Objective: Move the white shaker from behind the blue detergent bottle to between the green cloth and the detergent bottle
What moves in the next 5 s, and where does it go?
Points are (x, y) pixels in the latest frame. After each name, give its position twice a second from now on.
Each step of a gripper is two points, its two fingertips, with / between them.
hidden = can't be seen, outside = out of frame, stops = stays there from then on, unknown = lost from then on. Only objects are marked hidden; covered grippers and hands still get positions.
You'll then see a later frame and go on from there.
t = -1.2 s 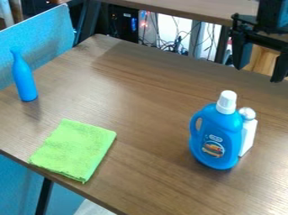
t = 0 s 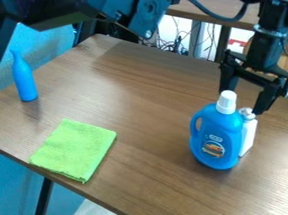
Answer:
white shaker with metal cap: (243, 133) (244, 133) (246, 134) (242, 117) (234, 88) (224, 66) (187, 86) (158, 107) (155, 111) stops
black robot gripper: (223, 95)/(256, 114) (226, 111)/(256, 131) (232, 123)/(256, 141) (229, 108)/(249, 122) (220, 82)/(241, 91) (209, 61)/(230, 66) (176, 76)/(196, 84) (150, 95)/(169, 105) (144, 101)/(163, 110) (140, 89)/(170, 97) (145, 77)/(179, 86)

